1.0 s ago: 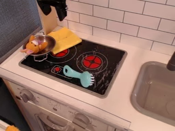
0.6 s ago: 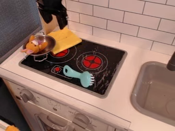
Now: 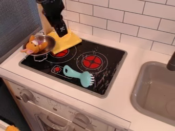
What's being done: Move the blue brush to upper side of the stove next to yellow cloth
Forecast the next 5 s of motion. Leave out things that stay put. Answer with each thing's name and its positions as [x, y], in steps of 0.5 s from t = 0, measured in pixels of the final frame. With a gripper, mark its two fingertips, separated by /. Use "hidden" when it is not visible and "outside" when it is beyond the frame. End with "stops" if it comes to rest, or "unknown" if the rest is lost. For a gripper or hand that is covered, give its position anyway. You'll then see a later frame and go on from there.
light blue dish brush: [79, 76] [79, 76] [79, 76] [79, 76] [80, 75] [80, 74] [80, 72] [79, 62] [86, 47] [95, 41] [99, 42]
black robot gripper: [54, 28]/[63, 36] [59, 39]/[63, 47] [65, 53]/[62, 65] [70, 65]/[64, 79] [75, 70]/[71, 83] [77, 73]/[75, 82] [76, 75]/[75, 81] [76, 66]/[75, 71] [83, 50]/[82, 55] [93, 44]/[92, 48] [97, 45]/[96, 50]

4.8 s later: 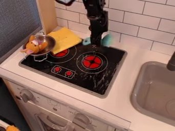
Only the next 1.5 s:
light blue dish brush: [98, 41] [99, 44] stops
black robot gripper: [97, 44]/[96, 48] [98, 47]/[97, 52] [98, 48]/[98, 52] [99, 48]/[98, 53]

